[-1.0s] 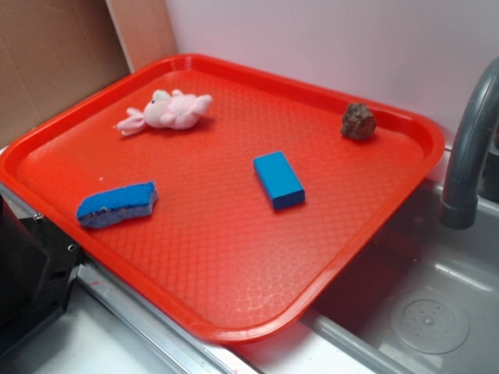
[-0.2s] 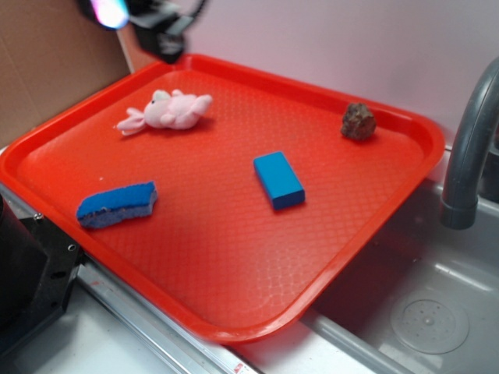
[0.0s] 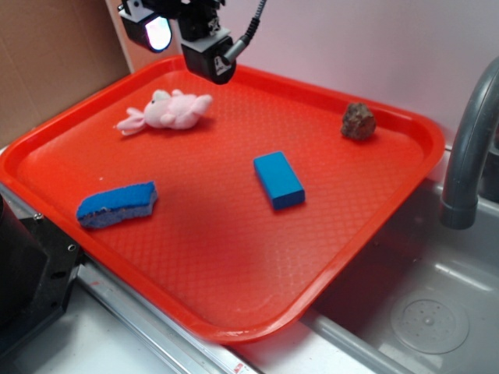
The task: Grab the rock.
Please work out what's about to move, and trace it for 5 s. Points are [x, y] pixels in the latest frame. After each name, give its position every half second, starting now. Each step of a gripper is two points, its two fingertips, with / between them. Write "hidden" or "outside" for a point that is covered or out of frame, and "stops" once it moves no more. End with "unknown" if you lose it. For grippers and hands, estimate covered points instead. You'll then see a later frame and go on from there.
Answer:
brown rock: [358, 122] [358, 122] [358, 122] [358, 122] hidden [359, 120] [349, 118] [349, 118] [349, 118] [349, 117] [325, 113]
robot's right gripper: [167, 50]/[216, 72] [181, 54]/[231, 78] [266, 92]/[318, 119] [285, 117]/[338, 134] [336, 120]/[384, 138] [310, 110]/[334, 119] [215, 38]/[230, 42] [245, 55]/[279, 67] [289, 88]/[337, 105] [328, 115]/[373, 129] [323, 117]/[356, 129]

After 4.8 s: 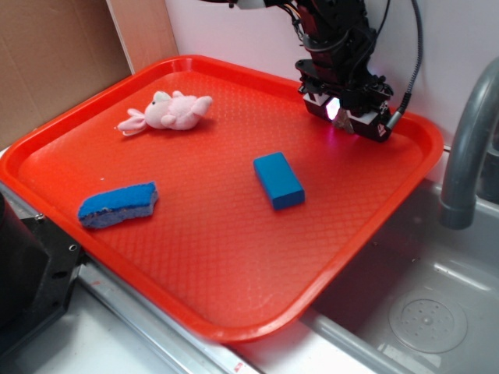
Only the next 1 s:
brown rock: [349, 117] [281, 100] [175, 52]
robot's right gripper: [335, 116]/[370, 128] [278, 89]/[313, 100] [149, 48]/[183, 55]

